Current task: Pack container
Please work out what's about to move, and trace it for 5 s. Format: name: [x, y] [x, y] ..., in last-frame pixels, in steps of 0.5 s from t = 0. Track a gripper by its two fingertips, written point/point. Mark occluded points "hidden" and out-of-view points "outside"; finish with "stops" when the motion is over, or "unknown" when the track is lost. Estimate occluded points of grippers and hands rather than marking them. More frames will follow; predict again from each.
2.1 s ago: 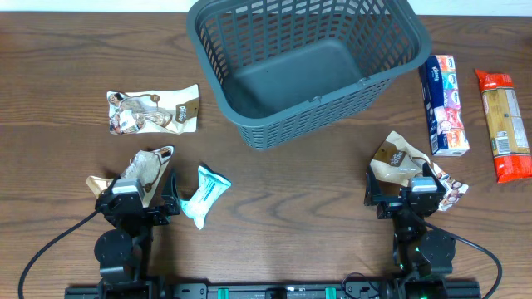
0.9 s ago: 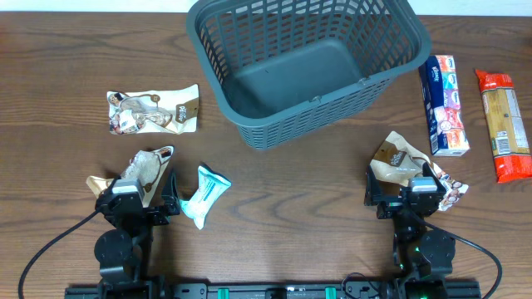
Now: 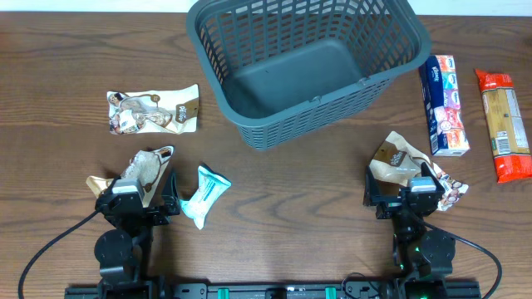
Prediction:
robot's left gripper: [121, 175]/[167, 174] [135, 171]/[181, 177] [186, 168]/[220, 204] [212, 189]/[230, 225] [209, 191]/[227, 213] [210, 194]/[225, 208] [209, 190]/[224, 205] [227, 175]/[243, 207] [275, 179]/[311, 202] [272, 149]/[311, 179] [302, 184]/[336, 224]
robot's right gripper: [372, 168]/[418, 165] [374, 164]/[418, 161] [409, 150]/[473, 134] [382, 168]/[433, 140] [388, 143]/[442, 115] [406, 78]/[467, 57] [418, 42]/[474, 31] [447, 28]/[504, 18] [417, 37]/[451, 38] [377, 70]/[416, 53] [366, 63]/[399, 40]

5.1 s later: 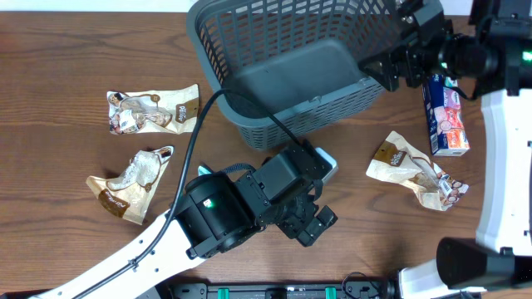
grey plastic basket: [306, 65] [306, 65] [306, 65] [306, 65] [306, 65] [306, 65] [307, 64] [309, 62] [313, 60] [317, 59] [319, 58]
robot's left gripper: [301, 183]/[336, 223] [301, 183]/[336, 222] [301, 182]/[336, 222] [301, 172]/[336, 210] [314, 179]/[315, 180] [297, 151]/[298, 152] [288, 143]/[289, 143] [281, 136]/[282, 136] [271, 128]/[271, 128] [267, 120]/[268, 121] [259, 115]/[259, 116]
robot's right gripper: [364, 61]/[397, 39] [365, 45]/[397, 24] [358, 49]/[386, 35] [353, 52]/[378, 41] [370, 42]/[370, 42] [372, 43]/[372, 43] [375, 50]/[375, 50] [376, 60]/[376, 60] [378, 62]/[378, 62] [377, 68]/[377, 68] [377, 71]/[377, 71]

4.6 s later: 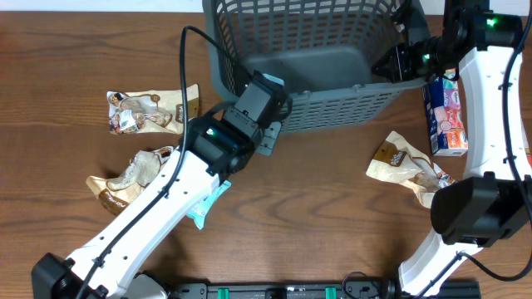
grey plastic basket: [318, 58] [320, 58] [322, 57] [325, 58] [332, 59] stops
robot's left gripper: [264, 119]/[265, 119] [259, 115]/[259, 116] [259, 115]/[259, 115] [248, 109]/[261, 116] [238, 105]/[270, 120] [237, 108]/[269, 124] [229, 111]/[263, 127] [147, 121]/[194, 131] [121, 142]/[168, 152] stops
robot's right gripper: [377, 69]/[377, 69] [377, 71]/[377, 71] [377, 73]/[377, 73] [367, 74]/[385, 71] [359, 72]/[391, 65] [346, 66]/[375, 58] [370, 6]/outside [489, 21]/outside outside [514, 96]/outside [462, 107]/[505, 110]

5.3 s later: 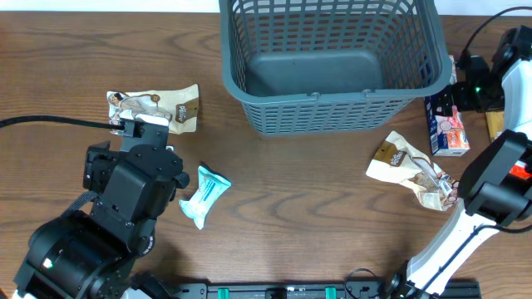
blue tissue multipack: [445, 105] [445, 105] [445, 105] [449, 91] [461, 54] [473, 17] [443, 11] [385, 26] [342, 48] [321, 79] [317, 86]
robot's right gripper: [439, 112]/[478, 108] [440, 114]/[478, 109] [430, 125]/[466, 124] [440, 132]/[444, 132] [462, 100]/[468, 101] outside [388, 10]/[395, 7] [361, 50]/[367, 46] [353, 68]/[367, 57] [343, 47]/[377, 24] outside

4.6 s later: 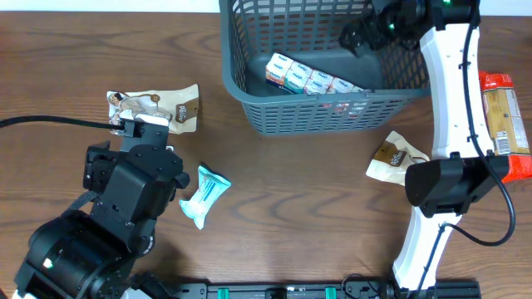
red-ended spaghetti packet: [505, 125] [505, 125] [505, 125] [505, 125] [505, 125] [505, 125] [505, 125] [505, 125] [506, 120] [497, 102] [511, 44]
robot's right gripper: [347, 36]/[384, 15] outside outside outside [515, 108]/outside [519, 114]/outside [489, 131]/[530, 132] [489, 135]/[529, 137] [497, 141]/[515, 143] [497, 128]/[498, 128] [521, 35]/[522, 36]

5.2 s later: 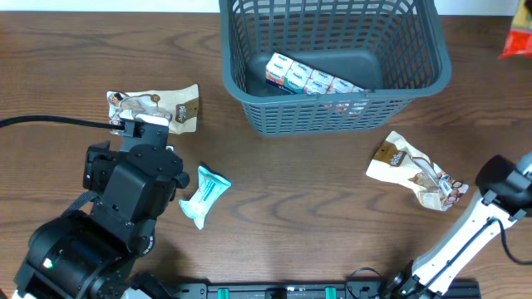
red-ended spaghetti packet: [524, 12] [443, 22] [362, 31] [338, 63] [335, 71] stops
robot's right gripper: outside outside [365, 49]/[366, 48] [352, 58]/[368, 39] outside outside outside [513, 77]/outside [476, 119]/[476, 164] [446, 152]/[437, 190] [434, 155]/[424, 191]

